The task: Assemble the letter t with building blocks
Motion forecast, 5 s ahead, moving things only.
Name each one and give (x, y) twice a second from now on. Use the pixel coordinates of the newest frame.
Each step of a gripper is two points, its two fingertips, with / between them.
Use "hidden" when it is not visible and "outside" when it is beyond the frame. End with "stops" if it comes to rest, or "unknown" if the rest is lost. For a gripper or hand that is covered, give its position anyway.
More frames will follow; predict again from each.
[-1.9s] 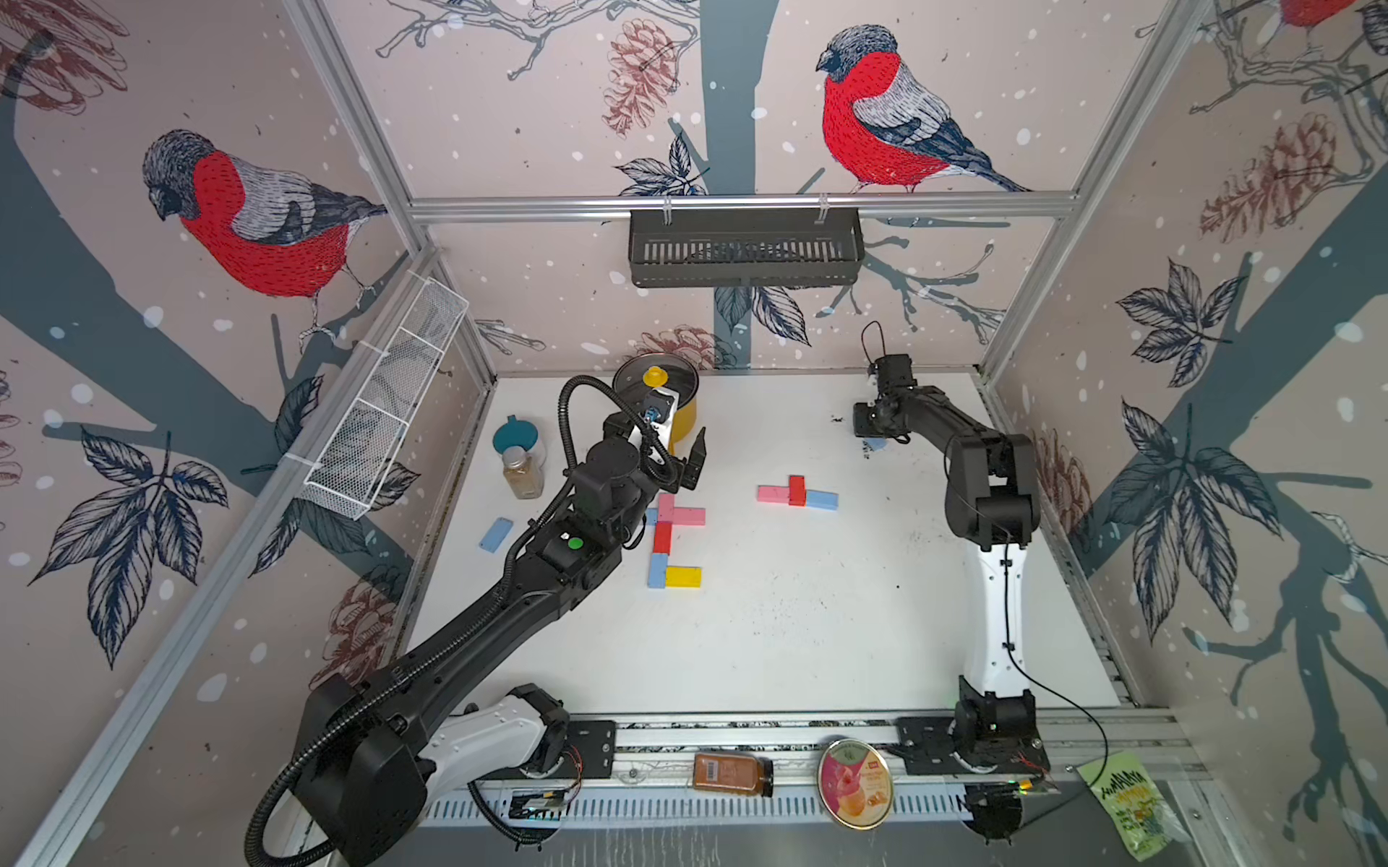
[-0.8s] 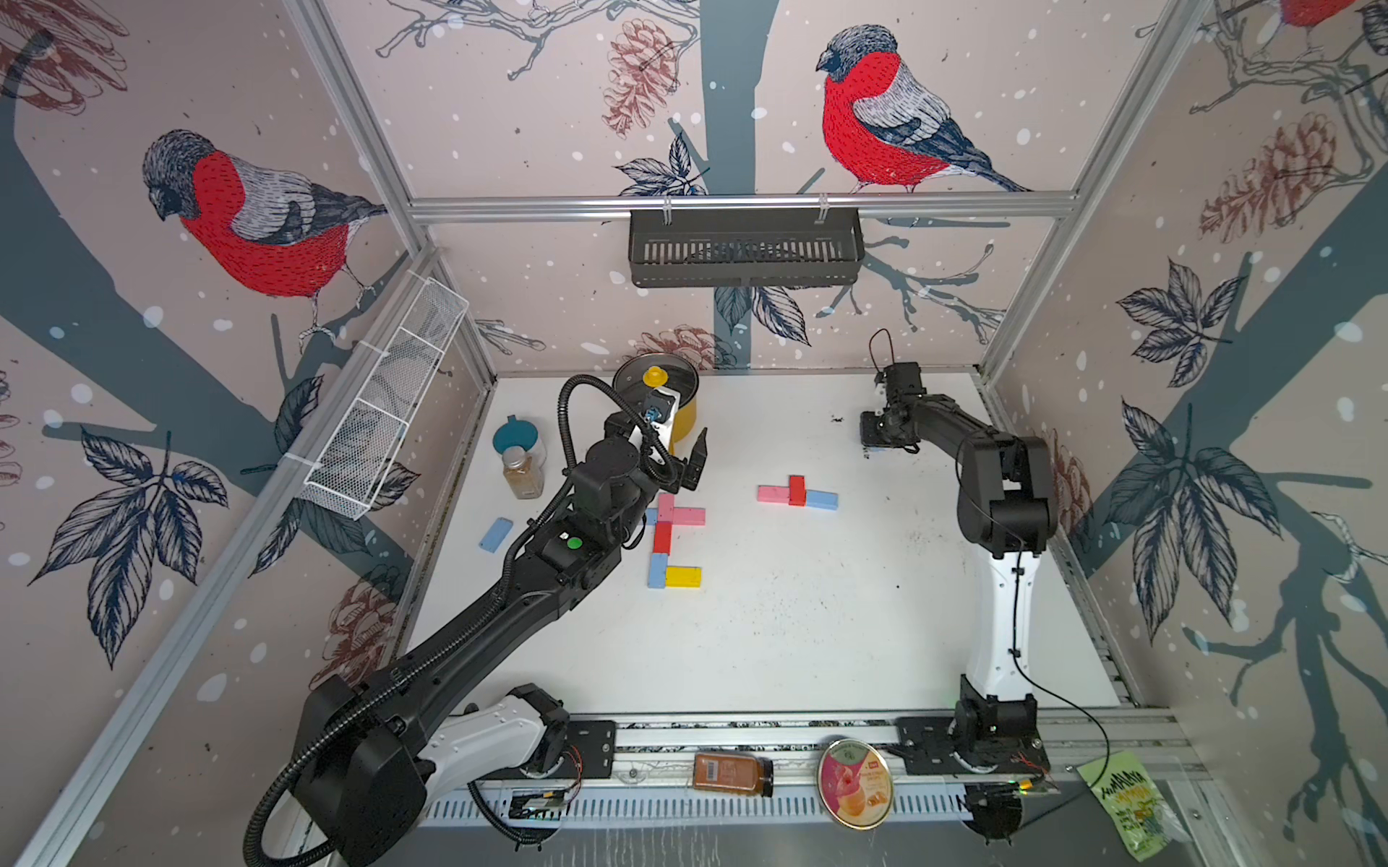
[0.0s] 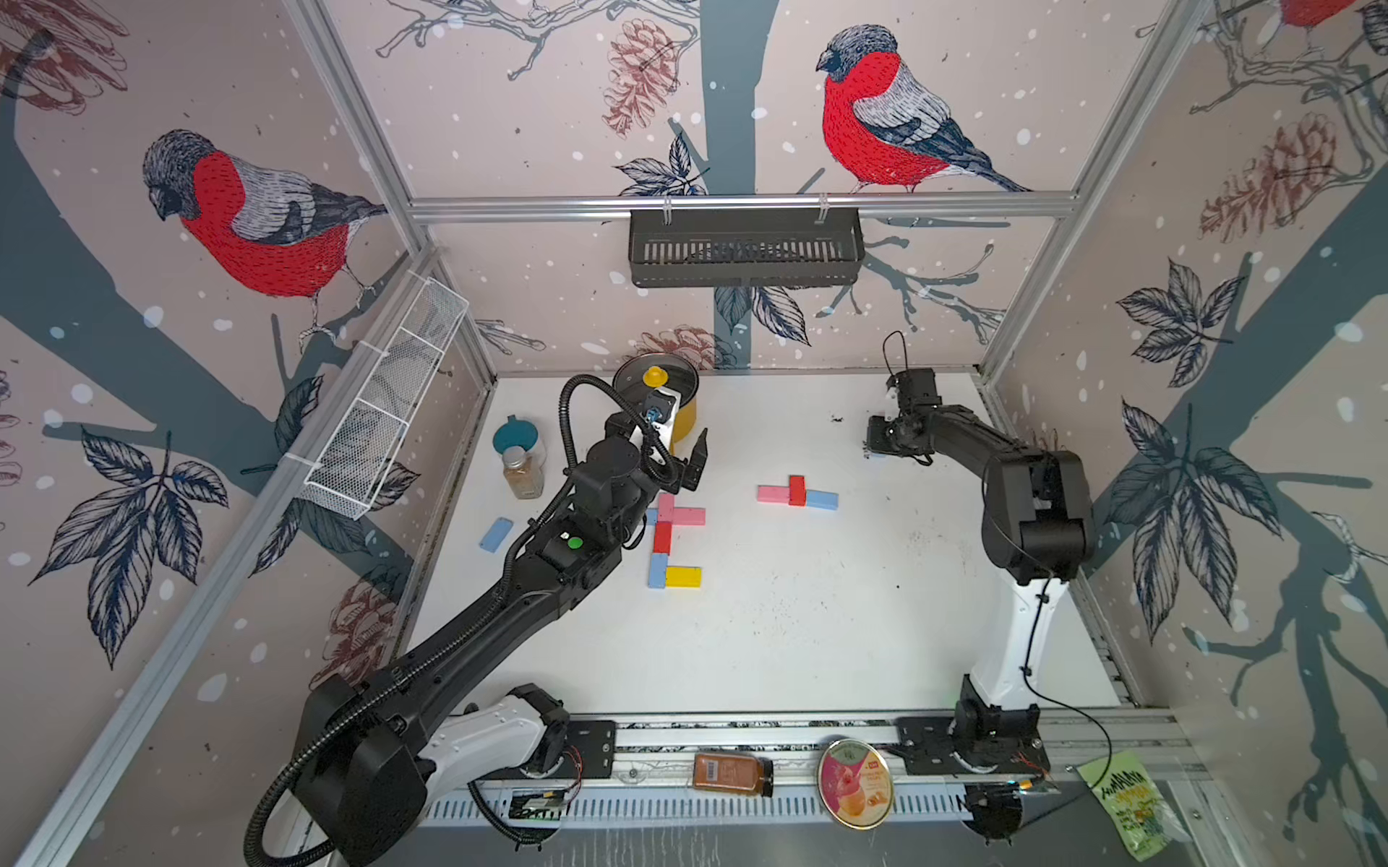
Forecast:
robot's right gripper: (869, 440)/(881, 441) (880, 442)/(893, 445) (876, 466)/(889, 469) (852, 488)/(866, 490) (809, 507)/(823, 509) (791, 526)/(805, 529) (792, 525)/(806, 528) (792, 525)/(806, 528) (790, 518)/(804, 521) stops

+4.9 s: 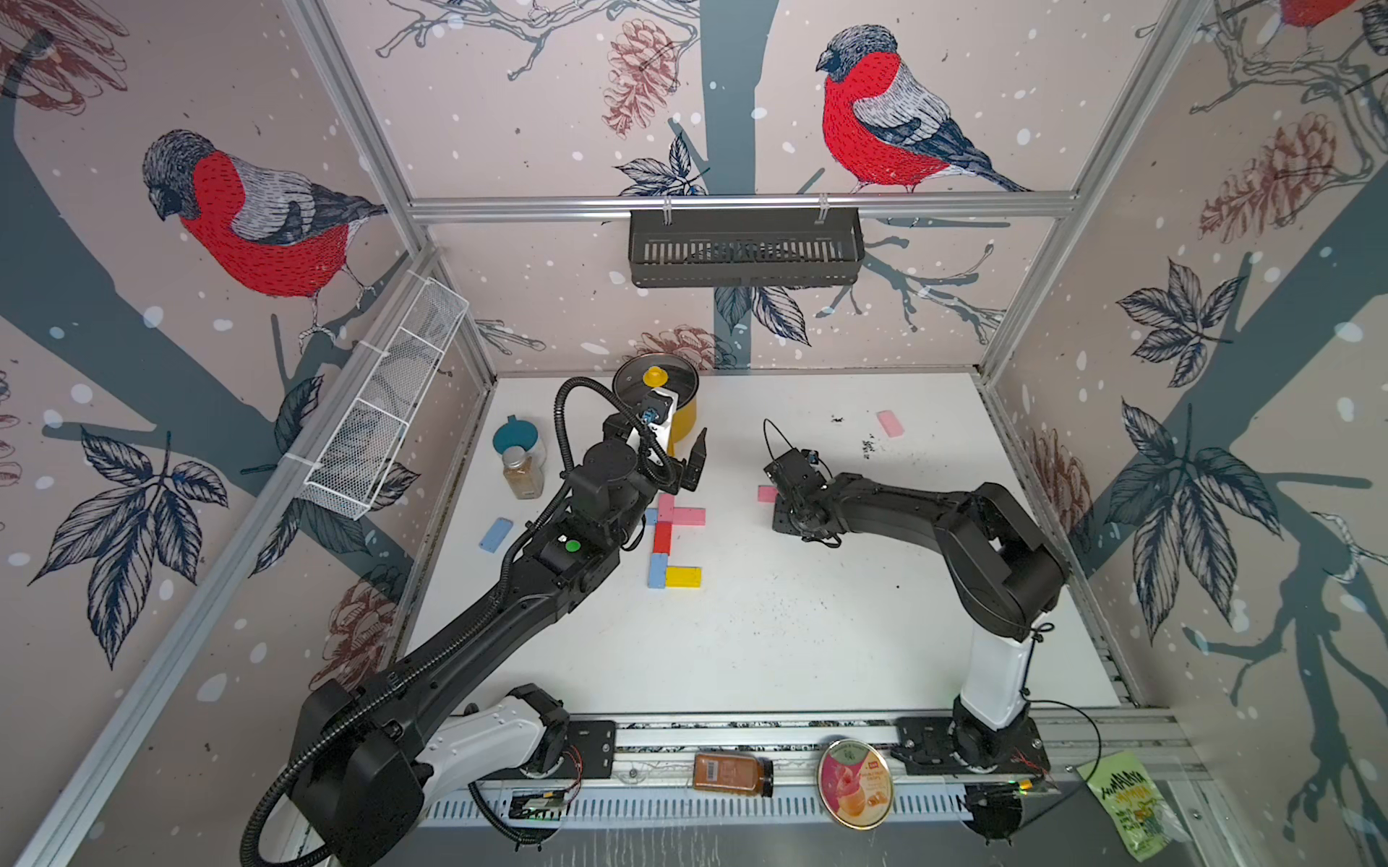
robot's right gripper: (782, 518)/(804, 521) (787, 519)/(804, 521) (787, 518)/(804, 520) (781, 518)/(807, 521) (777, 499)/(819, 505) (859, 502)/(877, 509) (858, 501)/(862, 502) (841, 498)/(844, 499) (835, 493)/(839, 494) (850, 498)/(854, 499) (857, 487)/(864, 489)

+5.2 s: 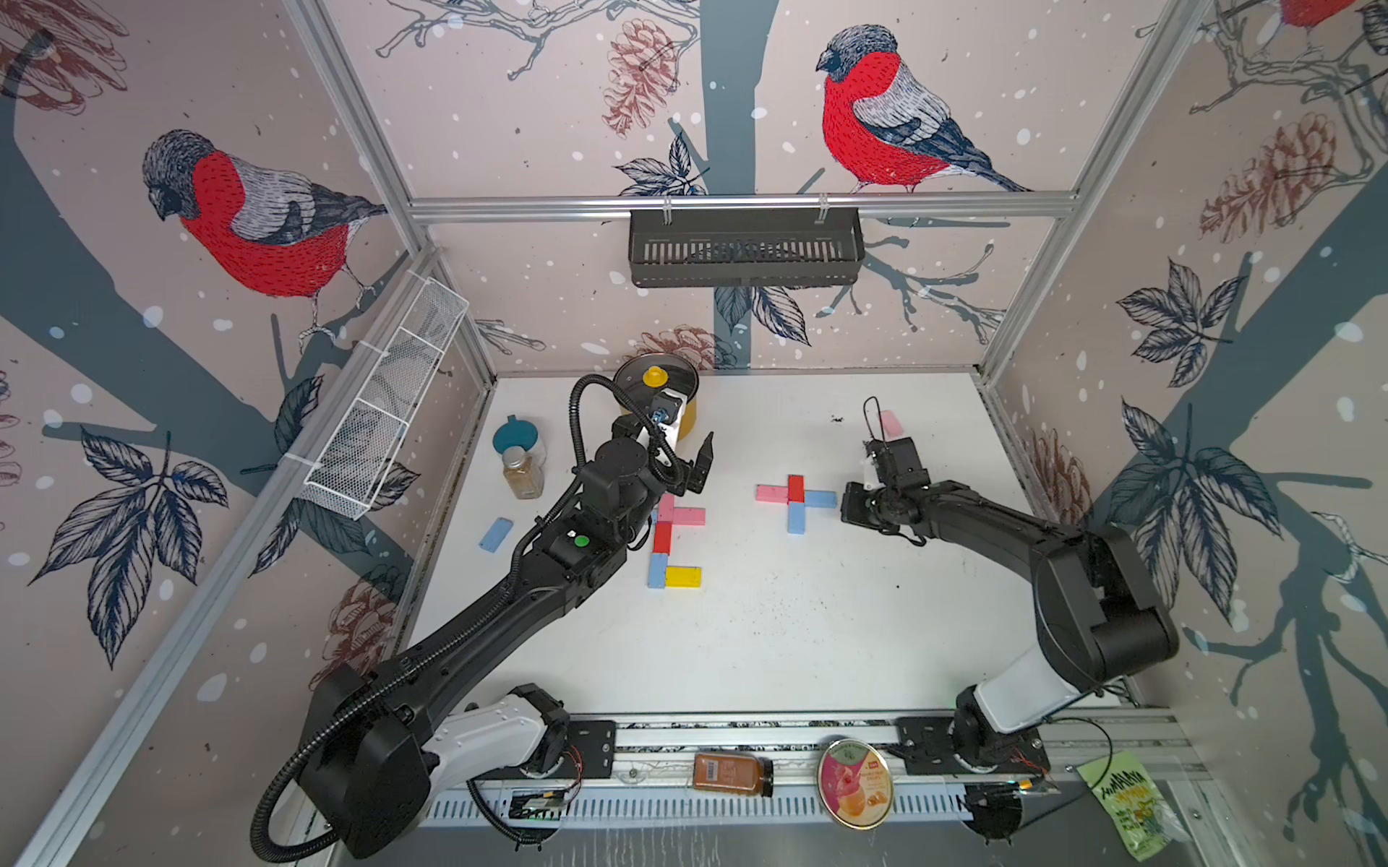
robot's left gripper: (652, 410)/(710, 434) (652, 410)/(710, 434) (652, 410)/(710, 433) (652, 410)/(710, 434) (652, 410)/(710, 434) (652, 410)/(711, 434) (653, 408)/(712, 433) (658, 407)/(718, 436) (668, 403)/(729, 435) (658, 426)/(718, 458) (654, 432)/(713, 462)
robot's right gripper: (842, 507)/(848, 509) (812, 525)/(817, 526) (806, 523)/(811, 524) (804, 519)/(808, 520) (811, 516)/(817, 517) (858, 469)/(911, 477) (908, 446)/(958, 458) (902, 423)/(941, 430) (889, 417)/(921, 422) (877, 420)/(904, 423) (880, 422)/(899, 424)

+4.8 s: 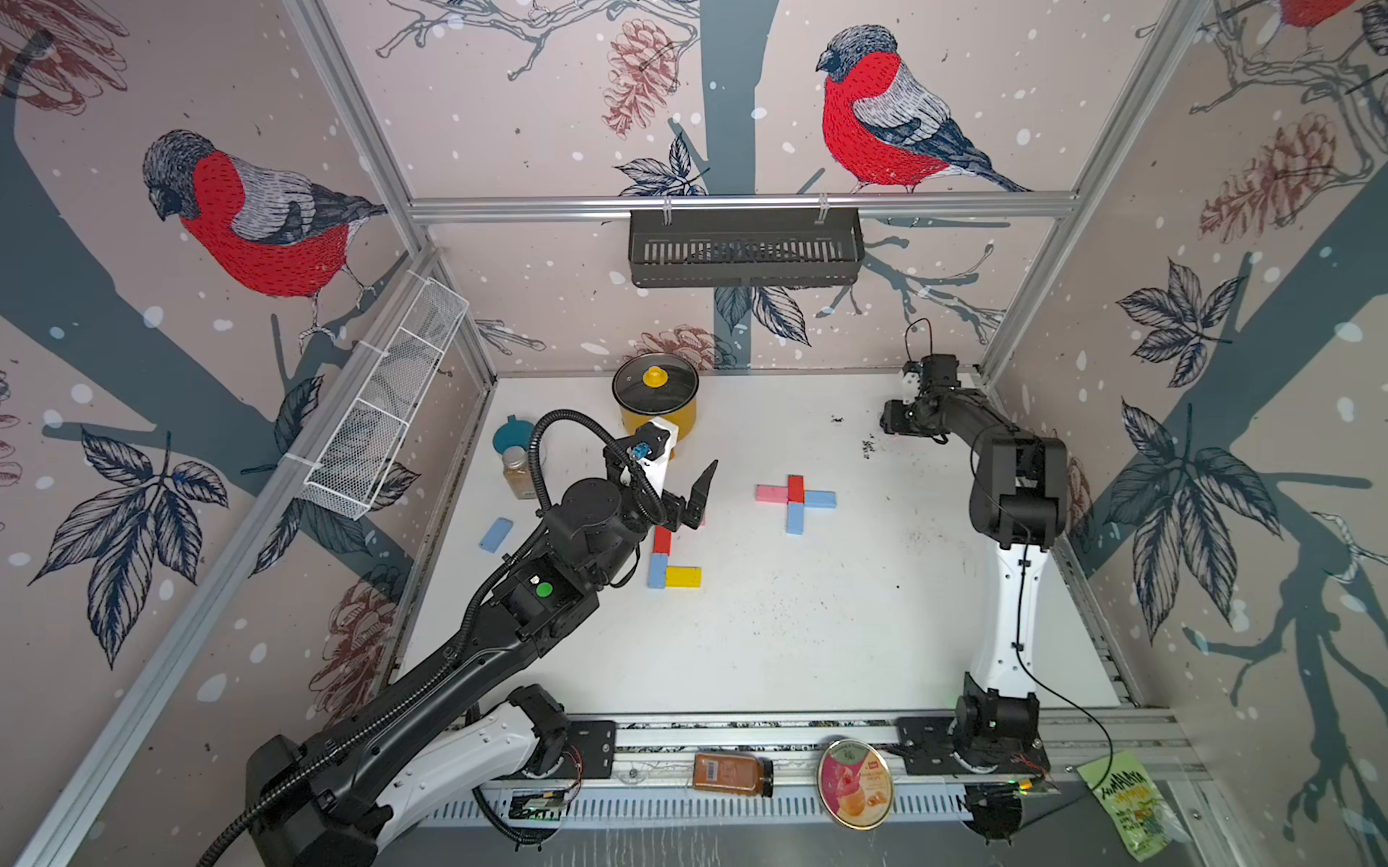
robot's right gripper: (879, 422)/(903, 424) (884, 425)/(896, 426) (893, 428)/(906, 432) (879, 481)/(892, 485) (831, 529)/(845, 533) (791, 553)/(805, 558) stops

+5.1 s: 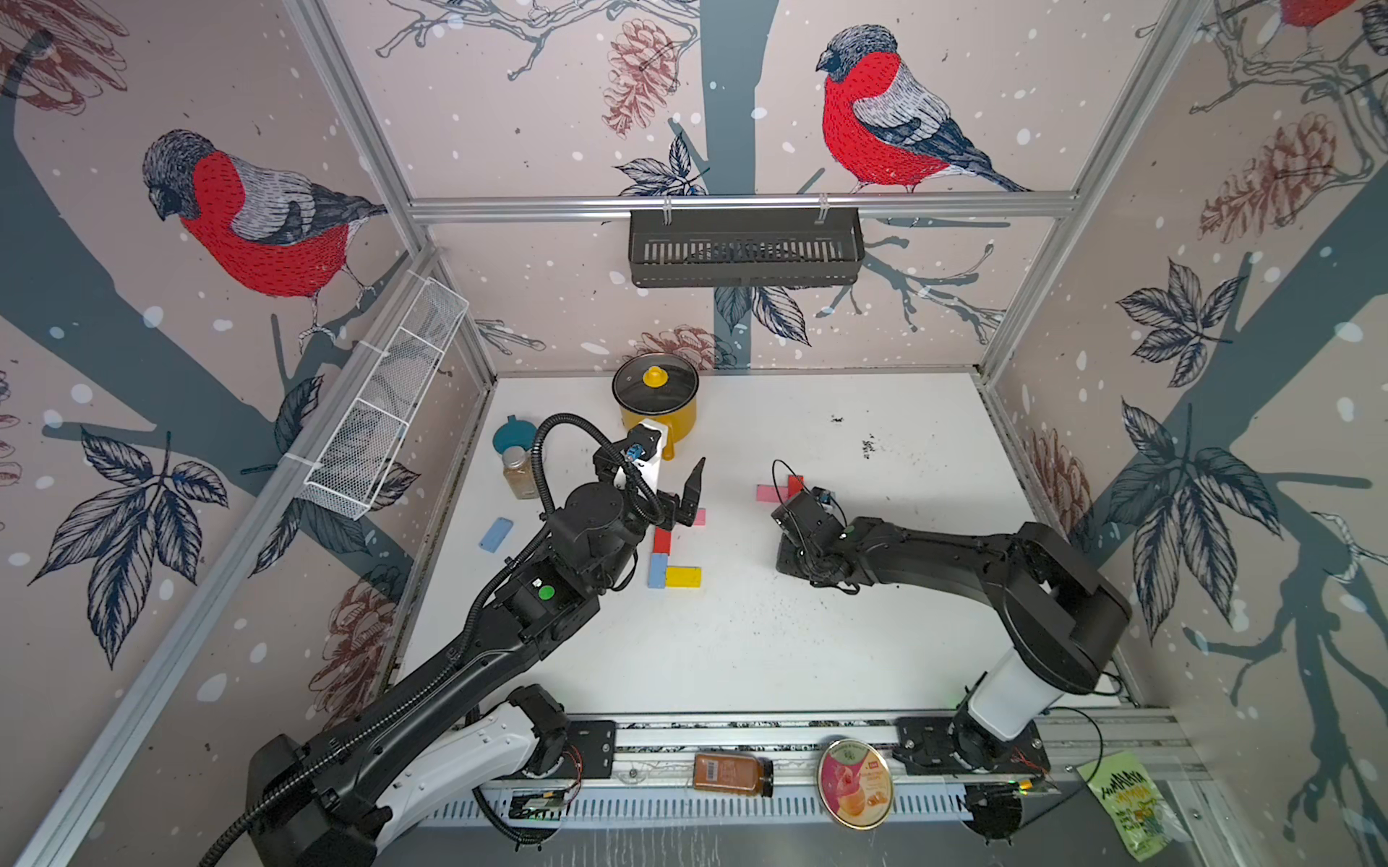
robot's left gripper: (640, 435)/(702, 460) (641, 435)/(702, 459) (641, 435)/(702, 460) (641, 435)/(702, 460) (641, 435)/(702, 460) (641, 435)/(702, 459) (641, 435)/(702, 459) (639, 439)/(700, 462) (635, 437)/(697, 453) (528, 510)/(588, 485) (467, 546)/(513, 509)
robot's right gripper: (782, 555)/(804, 561) (781, 554)/(801, 558) (781, 551)/(801, 554) (783, 549)/(801, 552) (786, 547)/(803, 551) (784, 546)/(804, 550) (782, 546)/(808, 552) (774, 499)/(824, 506) (837, 502)/(882, 507) (824, 528)/(863, 524) (816, 537)/(853, 529)

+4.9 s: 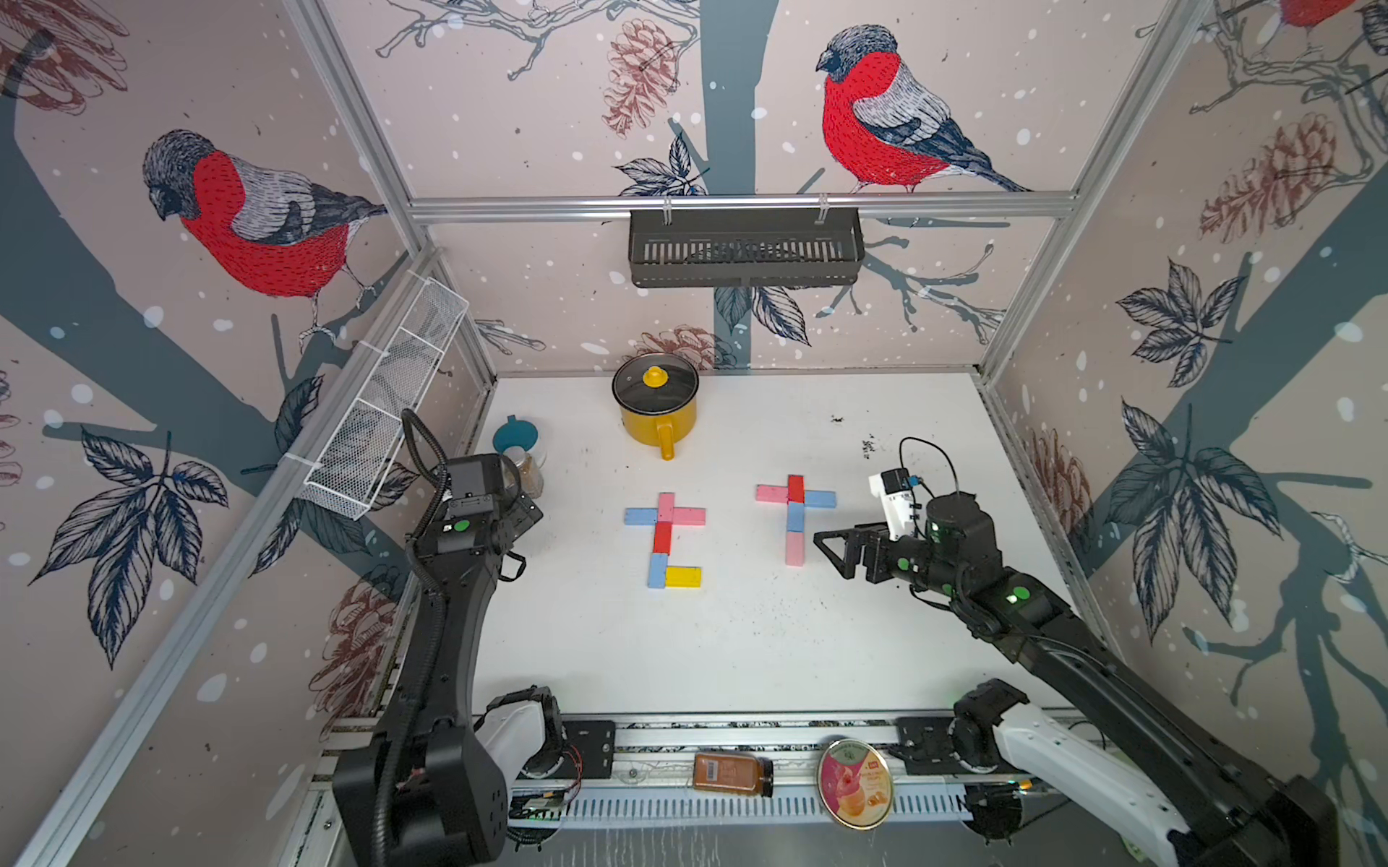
robot's left gripper: (469, 547)/(517, 508) (461, 557)/(491, 531) (474, 544)/(499, 519) (504, 552)/(530, 528) (495, 551)/(518, 532) (498, 544)/(512, 535) (618, 509)/(634, 507) (789, 513)/(800, 527) (842, 556)/(845, 573) (840, 562)/(841, 579) (834, 546)/(836, 562)
robot's right gripper: (816, 537)/(854, 530) (816, 542)/(853, 533) (811, 551)/(846, 541) (813, 557)/(849, 547) (812, 558)/(848, 548) (812, 557)/(850, 547) (824, 544)/(865, 539) (909, 516)/(937, 547) (917, 539)/(930, 558) (893, 559)/(898, 567) (879, 567)/(885, 575)

